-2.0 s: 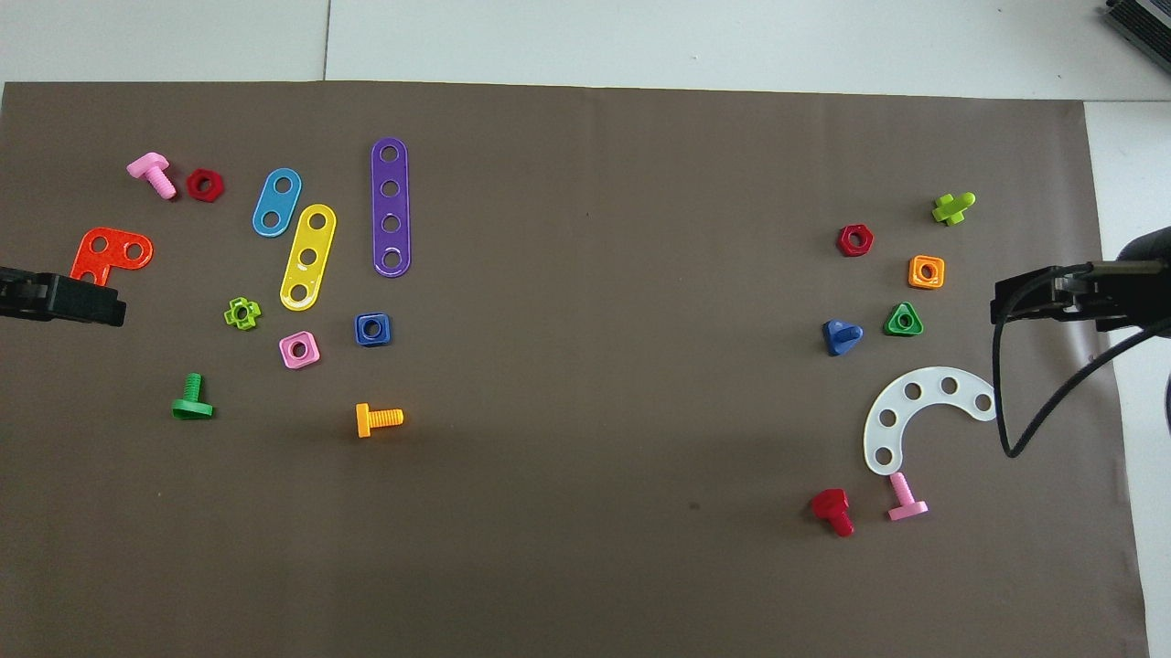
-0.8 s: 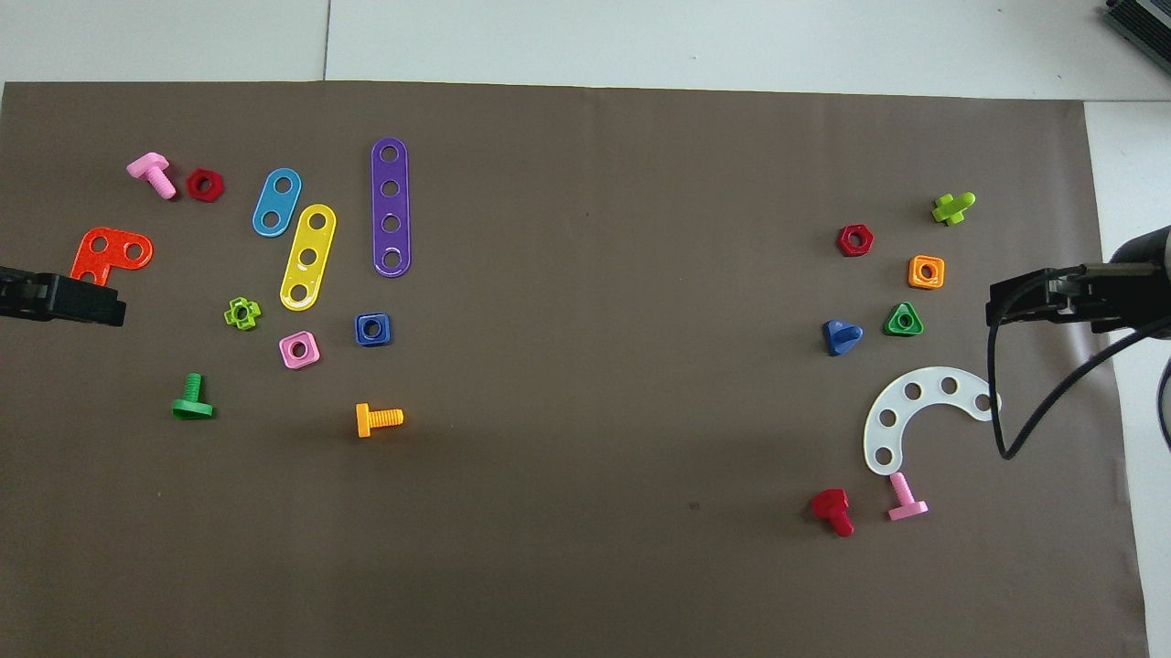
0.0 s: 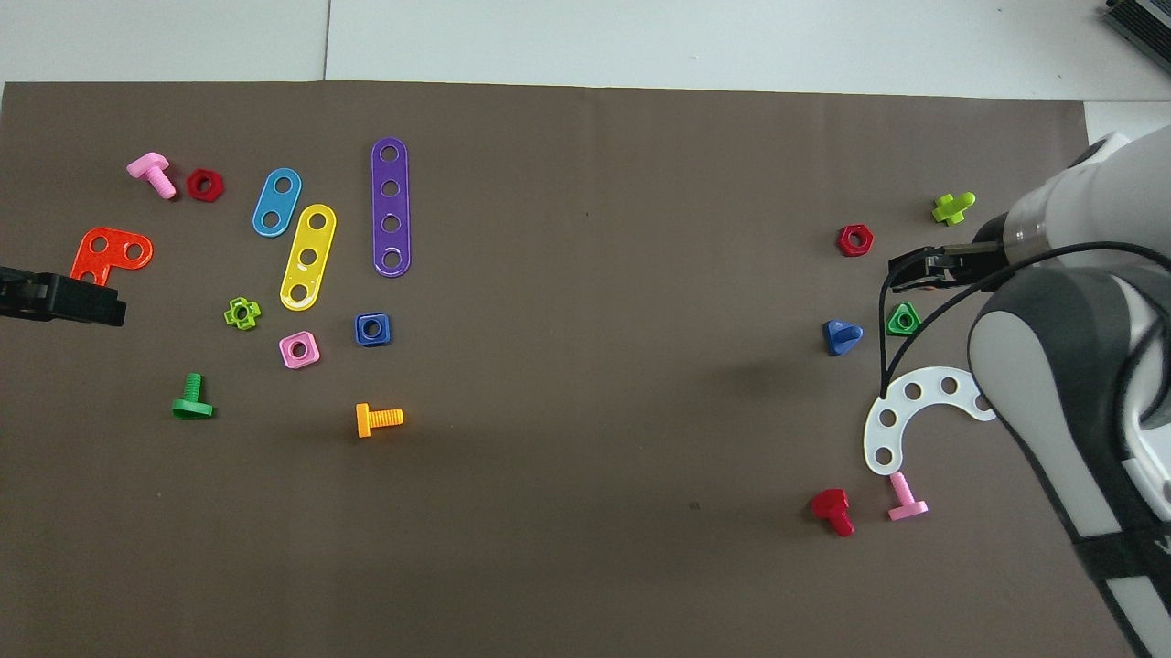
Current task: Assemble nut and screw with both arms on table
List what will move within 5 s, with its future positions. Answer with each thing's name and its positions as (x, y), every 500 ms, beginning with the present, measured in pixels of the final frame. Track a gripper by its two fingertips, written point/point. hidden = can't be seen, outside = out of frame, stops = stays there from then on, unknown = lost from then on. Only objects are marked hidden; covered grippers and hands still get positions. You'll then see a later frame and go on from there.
blue triangular-head screw: (842, 338) (842, 338) (842, 338) (842, 338) (842, 338) (842, 338) (842, 338) (842, 338) (842, 338) (840, 326) (824, 300)
robot's right gripper: (983, 280)/(900, 281) (906, 296)/(837, 303) (884, 326)/(821, 337) (874, 334)/(826, 344) (869, 336)/(835, 343) (868, 338)/(838, 345) (865, 338)/(839, 344) (864, 336)/(838, 342) (862, 336)/(840, 341) (856, 333)/(845, 336) (846, 303)/(833, 304)

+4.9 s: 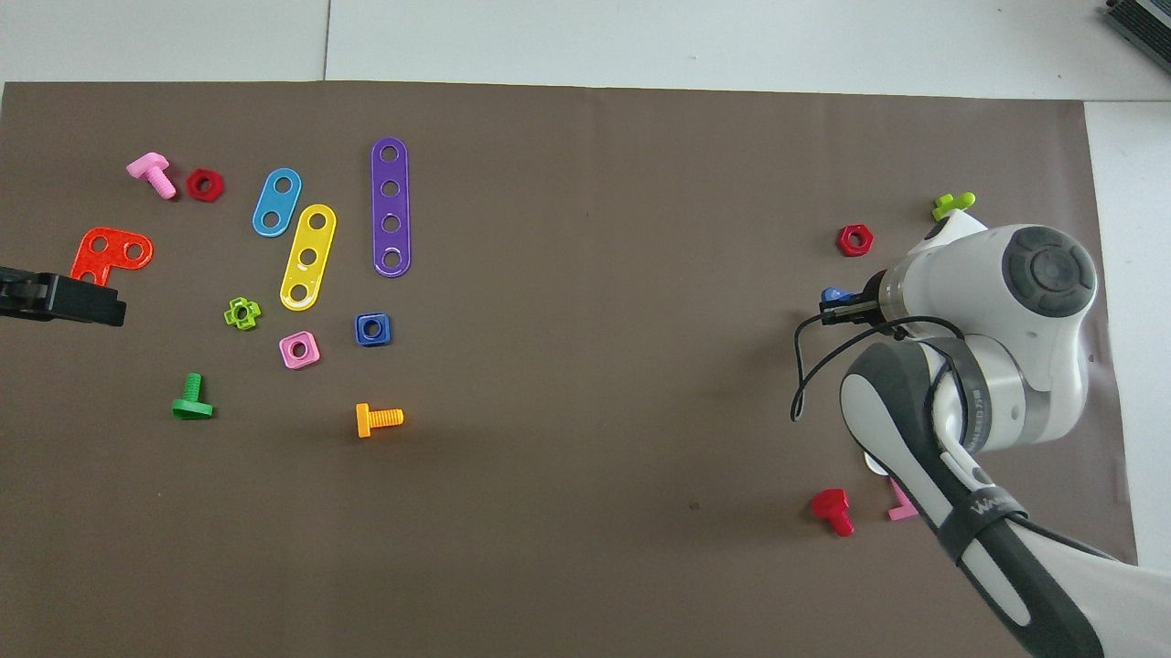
blue triangular-head screw: (836, 303) (775, 287) hidden hidden hidden hidden (564, 345) stops
robot's left gripper: (113, 311)/(11, 302) (113, 311)/(11, 302) (113, 311)/(11, 302) (113, 311)/(11, 302) (113, 311)/(11, 302) (113, 311)/(11, 302) (124, 309)/(22, 299) (255, 302)/(168, 298) (336, 300)/(264, 302) (374, 299)/(310, 305) (401, 310)/(346, 316)
robot's right gripper: (851, 308)/(838, 310) (791, 295)/(777, 296) (650, 317)/(636, 318) (561, 342)/(548, 342) (562, 346)/(550, 346) (570, 351)/(556, 351) (613, 326)/(544, 324) (773, 260)/(694, 242) (972, 251)/(880, 229) (1140, 270)/(1034, 252) outside/(1066, 283)

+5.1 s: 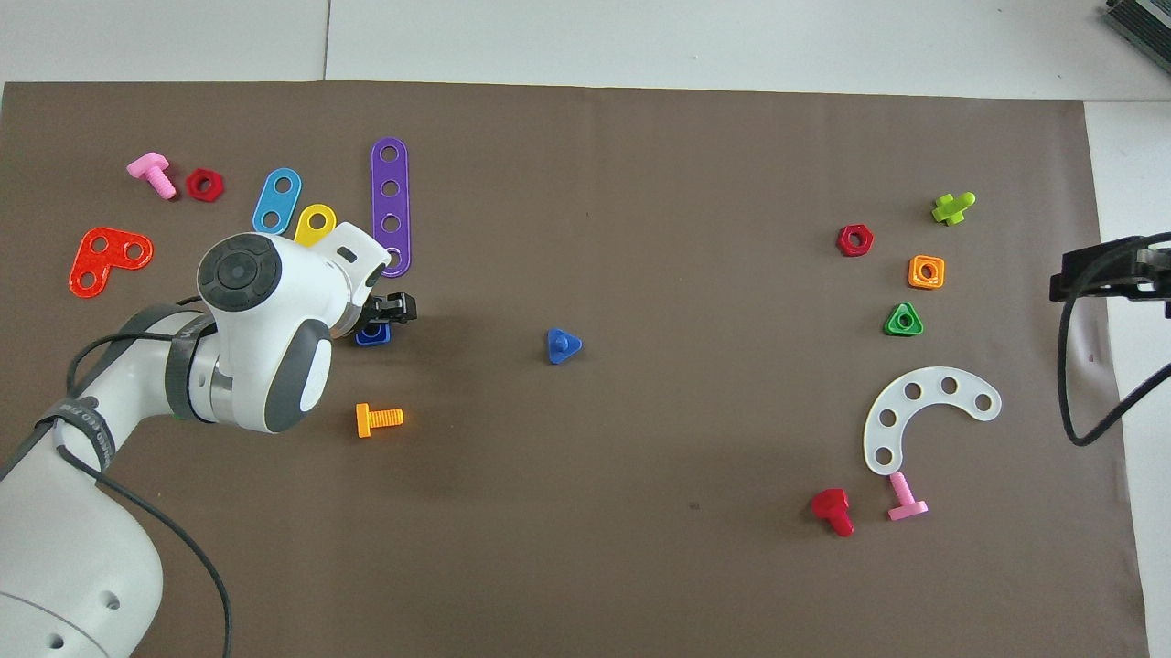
blue square nut: (373, 329) (368, 329) (403, 282) (507, 291) hidden hidden hidden hidden (562, 344) stops
robot's left gripper: (399, 311)/(346, 318) (379, 312)/(348, 316) (416, 264)/(383, 266) (531, 283)/(498, 279) (564, 317)/(533, 313) (572, 323)/(541, 318) (574, 331)/(543, 327) (584, 330)/(534, 323) (562, 303)/(494, 298) (410, 276)/(332, 276) (244, 288)/(153, 290)

